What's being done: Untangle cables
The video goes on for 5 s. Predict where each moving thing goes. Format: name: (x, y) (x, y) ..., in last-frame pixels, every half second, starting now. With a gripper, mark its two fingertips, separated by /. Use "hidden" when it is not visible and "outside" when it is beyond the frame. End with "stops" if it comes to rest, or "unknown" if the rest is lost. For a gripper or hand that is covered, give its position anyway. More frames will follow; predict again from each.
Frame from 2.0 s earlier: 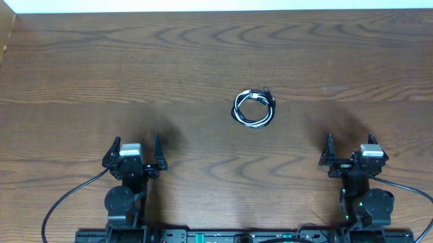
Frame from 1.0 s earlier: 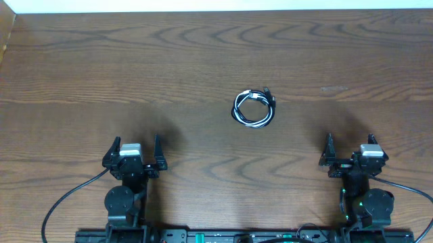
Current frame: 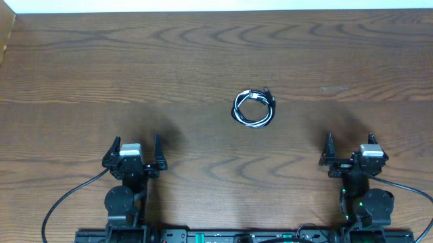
robot's left gripper: (121, 138)/(157, 137) (121, 137)/(157, 137) (119, 144)/(156, 143) (105, 135)/(146, 132) (98, 114)/(141, 112) (97, 111)/(141, 111) (105, 108)/(148, 109) (114, 101)/(155, 103) (140, 93)/(145, 93) (125, 92)/(164, 94) (152, 86)/(184, 91)
robot's right gripper: (329, 135)/(367, 136) (329, 135)/(367, 136) (329, 135)/(367, 136) (329, 135)/(367, 136) (329, 135)/(367, 136) (329, 134)/(368, 134) (361, 137)/(414, 137) (343, 86)/(390, 83) (315, 85)/(353, 76) (313, 89)/(349, 78) (307, 87)/(341, 79)

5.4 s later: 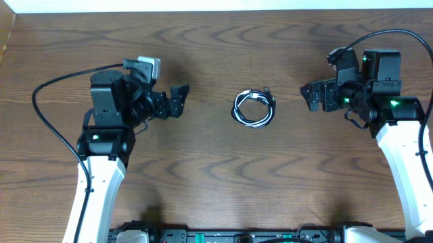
black cable: (254, 108) (254, 108) (254, 108) (254, 108) (254, 108) (254, 108) (254, 108) (254, 108) (254, 108) (259, 115) (263, 120)
white cable: (253, 108) (253, 108) (253, 108) (253, 108) (253, 108) (253, 108) (253, 108) (253, 108) (253, 108) (258, 115) (261, 120)
robot's left gripper: (158, 79)/(189, 87) (204, 75)/(232, 92) (229, 86)/(256, 102) (228, 91)/(256, 103) (224, 95)/(252, 107) (223, 100)/(249, 111) (226, 104)/(249, 114) (230, 107)/(248, 114) (232, 110)/(246, 115) (238, 112)/(247, 115) (245, 111)/(247, 111)
robot's right gripper: (302, 90)/(334, 83) (299, 91)/(329, 82) (311, 88)/(344, 84) (313, 92)/(342, 91) (313, 96)/(342, 95) (312, 97)/(341, 96) (305, 98)/(333, 96) (305, 98)/(333, 96) (304, 99)/(333, 97) (305, 99)/(334, 97) (306, 99)/(338, 97)

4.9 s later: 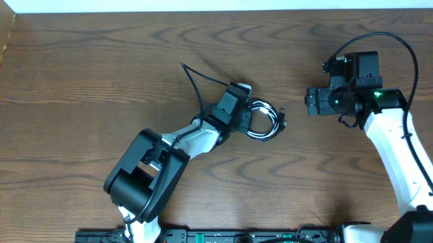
black cable: (263, 120) hidden hidden (225, 114) (225, 114) (224, 114) (227, 114) (234, 112) (252, 97) (257, 91) (245, 96)
white cable: (261, 120) hidden hidden (226, 118) (226, 118) (225, 118) (228, 119) (236, 117) (254, 102) (258, 97) (246, 102)
robot's left gripper: (245, 112)/(246, 112) (251, 84)/(252, 84) (248, 85)/(250, 86) (199, 87)/(214, 88) (193, 91)/(213, 94) (177, 94)/(196, 96) (179, 99)/(198, 100) (179, 100)/(198, 101) (186, 102)/(206, 104) (209, 95)/(226, 101) (219, 92)/(237, 101)
robot's right gripper: (306, 99)/(337, 97) (288, 102)/(318, 99) (279, 107)/(307, 104) (267, 110)/(295, 105) (233, 118)/(257, 106) (232, 120)/(257, 106) (236, 117)/(260, 102) (247, 112)/(248, 111) (256, 93)/(256, 93) (267, 85)/(267, 85) (252, 88)/(252, 88)

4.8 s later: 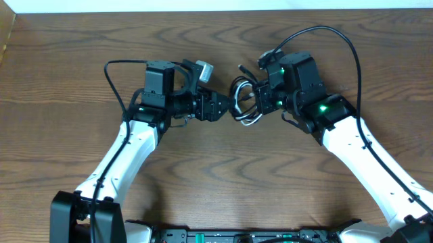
black cable: (247, 96) (242, 95) (244, 99) (244, 98) (242, 94) (245, 91) (247, 93) (286, 95) (277, 98) (260, 99) (268, 95)
white cable: (248, 103) (244, 101) (245, 103) (244, 101) (242, 95) (245, 92) (245, 95) (285, 97) (284, 93) (269, 91) (277, 88)
robot's left gripper: (218, 93)/(235, 101) (219, 91)/(234, 97) (232, 96)/(233, 96) (225, 92)/(226, 93) (235, 83)/(236, 83) (238, 86)/(238, 86) (238, 86)/(239, 86) (224, 80)/(225, 80) (219, 85)/(225, 86) (220, 94)/(226, 95) (225, 96)/(231, 99)
robot's right gripper: (255, 88)/(255, 88) (253, 86)/(253, 86) (261, 90)/(261, 90) (270, 95)/(300, 89) (254, 103)/(277, 98) (253, 97)/(274, 93) (262, 85)/(262, 85) (304, 94)/(304, 94) (288, 83)/(288, 83) (265, 80)/(265, 80) (306, 73)/(306, 73)

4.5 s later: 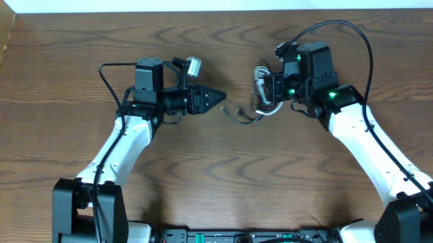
black cable: (260, 99) (268, 95) (275, 91) (286, 88) (293, 96) (270, 107) (275, 106) (275, 105) (265, 119) (270, 121) (253, 107)
white cable: (269, 91) (277, 88) (286, 85) (296, 83) (301, 87) (277, 95) (275, 98) (271, 99) (260, 96) (248, 85) (234, 90)
robot's left gripper: (220, 94)/(226, 95) (225, 96)/(231, 99) (229, 100)/(236, 103) (230, 100)/(236, 103) (235, 91)/(240, 97) (258, 90)/(261, 100) (263, 75)/(268, 86) (266, 76)/(266, 77) (245, 66)/(246, 67) (230, 61)/(230, 62) (226, 61)/(226, 61)
robot's right gripper: (265, 80)/(265, 80) (306, 73)/(306, 73) (305, 60)/(305, 60) (309, 68)/(309, 68) (299, 72)/(299, 72) (283, 78)/(283, 78) (276, 87)/(276, 87) (273, 87)/(273, 87) (278, 87)/(278, 87) (297, 86)/(304, 83) (298, 84)/(308, 81)

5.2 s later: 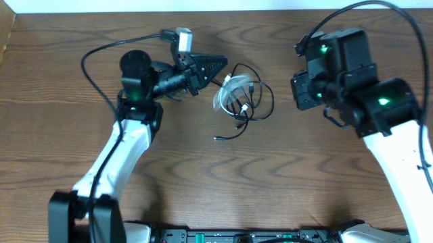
black cable: (246, 101) (239, 105) (233, 109) (229, 111) (231, 111) (246, 110) (254, 106) (256, 105) (258, 105) stops
white cable: (232, 94) (231, 102) (230, 110) (230, 115) (232, 115) (242, 113) (247, 112) (248, 112) (250, 112) (252, 112) (254, 113)
robot's left gripper: (224, 58)/(226, 59) (218, 58)/(220, 61) (219, 62)/(221, 64) (212, 61)/(214, 64) (212, 62)/(214, 65) (198, 85)/(202, 86) (206, 86)/(213, 90) (233, 103)/(239, 107) (250, 112)/(255, 118) (254, 114)/(259, 121) (252, 113)/(253, 113)
robot's right gripper: (292, 83)/(302, 80) (258, 101)/(275, 94) (235, 112)/(251, 104) (221, 123)/(239, 112) (227, 116)/(227, 116) (254, 92)/(254, 92) (261, 88)/(261, 88) (268, 85)/(268, 85) stops

